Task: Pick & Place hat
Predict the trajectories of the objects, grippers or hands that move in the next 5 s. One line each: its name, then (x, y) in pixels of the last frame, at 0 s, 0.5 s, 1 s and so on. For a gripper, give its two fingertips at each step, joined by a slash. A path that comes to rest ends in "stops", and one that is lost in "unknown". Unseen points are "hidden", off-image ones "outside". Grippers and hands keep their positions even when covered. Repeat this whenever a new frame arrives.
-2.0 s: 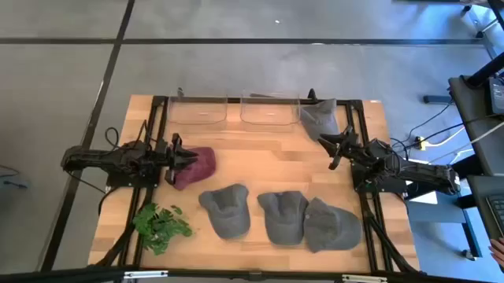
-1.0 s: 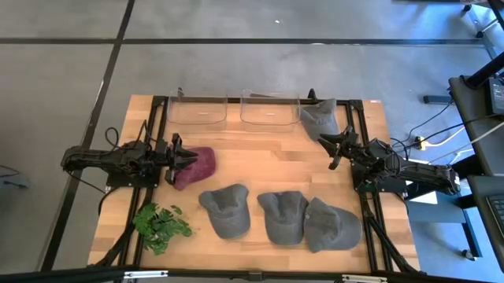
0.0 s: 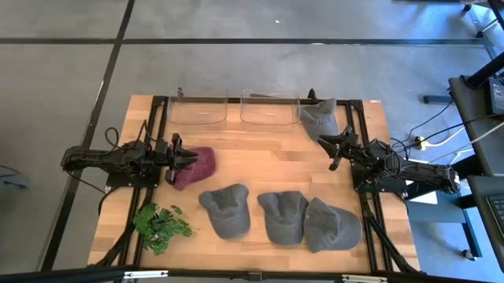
maroon cap: (192, 166) (192, 166) (192, 166) (192, 166) (192, 166) (192, 166) (193, 166) (194, 166) (191, 168) (192, 169) (200, 153)
robot's left gripper: (199, 155)/(198, 159) (199, 155)/(198, 159) (195, 147)/(195, 151) (183, 133)/(182, 140) (182, 127)/(181, 137) (188, 132)/(193, 139) (171, 165)/(177, 174) (176, 164)/(182, 172) (176, 171)/(181, 177) (178, 171)/(179, 173) (189, 159)/(189, 159)
robot's right gripper: (317, 140)/(319, 136) (317, 140)/(319, 136) (318, 139)/(319, 136) (322, 131)/(325, 128) stops

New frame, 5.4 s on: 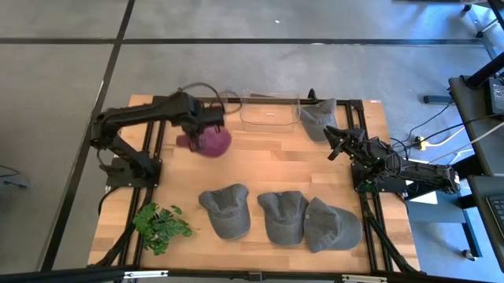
maroon cap: (206, 141) (200, 104) (194, 101) (198, 105) (196, 103) (197, 103) (200, 107) (202, 108) (184, 109) stops
robot's left gripper: (195, 127)/(195, 127) (185, 95)/(185, 95) (182, 92)/(182, 92) (185, 96)/(185, 96) (182, 94)/(182, 94) (183, 96)/(183, 97) (188, 100)/(188, 100) (189, 100)/(189, 100) (174, 102)/(174, 102) (172, 100)/(172, 101) (170, 96)/(173, 102)

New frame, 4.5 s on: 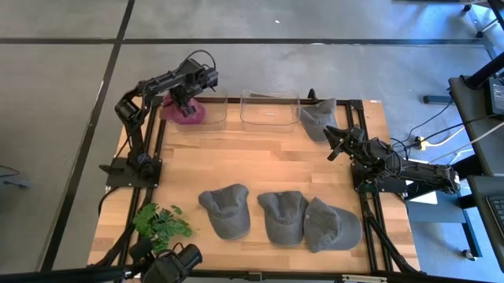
robot's left gripper: (172, 100)/(172, 101) (170, 96)/(173, 102) (168, 92)/(170, 99) (162, 91)/(167, 98) (221, 87)/(223, 93) (239, 120)/(239, 128) (237, 168)/(235, 175) (226, 181)/(225, 188) (222, 188)/(221, 194) (222, 187)/(222, 194) (222, 189)/(222, 190)

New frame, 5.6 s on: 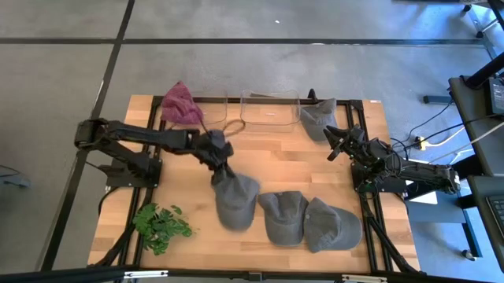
gray cap: (235, 200) (257, 127) (249, 93) (257, 101) (257, 101) (259, 104) (255, 105) stops
robot's left gripper: (235, 176)/(235, 176) (249, 121)/(249, 121) (243, 82)/(243, 82) (253, 87)/(253, 87) (254, 90)/(254, 90) (258, 93)/(258, 93) (251, 96)/(251, 96) (248, 93)/(250, 94) (243, 92)/(248, 93) (241, 92)/(242, 96) (227, 99)/(229, 104)
robot's right gripper: (323, 129)/(326, 126) (323, 129)/(326, 126) (323, 129)/(326, 126) (323, 129)/(326, 126) (323, 129)/(326, 126) (323, 129)/(326, 126) (323, 129)/(326, 126) (323, 129)/(326, 126) (323, 129)/(326, 126) (322, 138)/(323, 133) (310, 143)/(312, 139)

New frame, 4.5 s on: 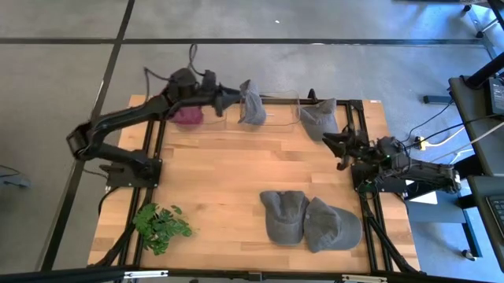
gray cap: (283, 216) (283, 216) (283, 216) (283, 216) (281, 214) (277, 211) (273, 193) (259, 166) (255, 158) (251, 151) (251, 150)
robot's left gripper: (241, 92)/(242, 96) (227, 99)/(229, 104) (235, 107)/(237, 112) (238, 111)/(241, 116) (238, 114)/(240, 118) (238, 115)/(240, 119) (240, 119)/(241, 123) (240, 117)/(242, 121) (240, 123)/(241, 128) (238, 132)/(238, 139) (237, 134)/(238, 141)
robot's right gripper: (322, 138)/(323, 133) (310, 143)/(312, 139) (304, 188)/(305, 183) (298, 201)/(298, 196) (292, 197)/(291, 192) (288, 194)/(288, 192) (279, 170)/(279, 170) (260, 147)/(260, 147) (251, 138)/(251, 138) stops

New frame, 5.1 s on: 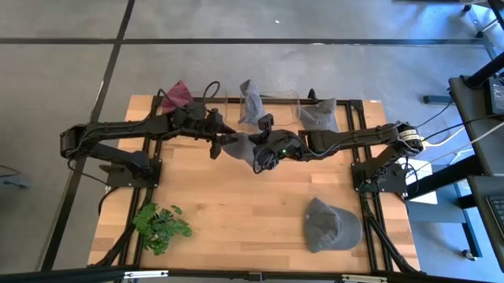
gray cap: (250, 150) (250, 150) (247, 148) (248, 121) (251, 112) (256, 108) (260, 105) (260, 104) (259, 104) (257, 103) (255, 103)
robot's left gripper: (237, 134)/(238, 140) (237, 138)/(237, 140) (239, 137)/(239, 138) (241, 107)/(242, 108) (256, 84)/(257, 84) (282, 78)/(282, 78) (276, 92)/(277, 93) (267, 96)/(268, 97) (255, 98)/(257, 98) (254, 91)/(255, 92) (251, 89)/(253, 90)
robot's right gripper: (249, 137)/(249, 137) (249, 137)/(249, 137) (249, 142)/(248, 138) (270, 138)/(271, 128) (285, 132)/(287, 121) (291, 136)/(293, 126) (295, 138)/(298, 128) stops

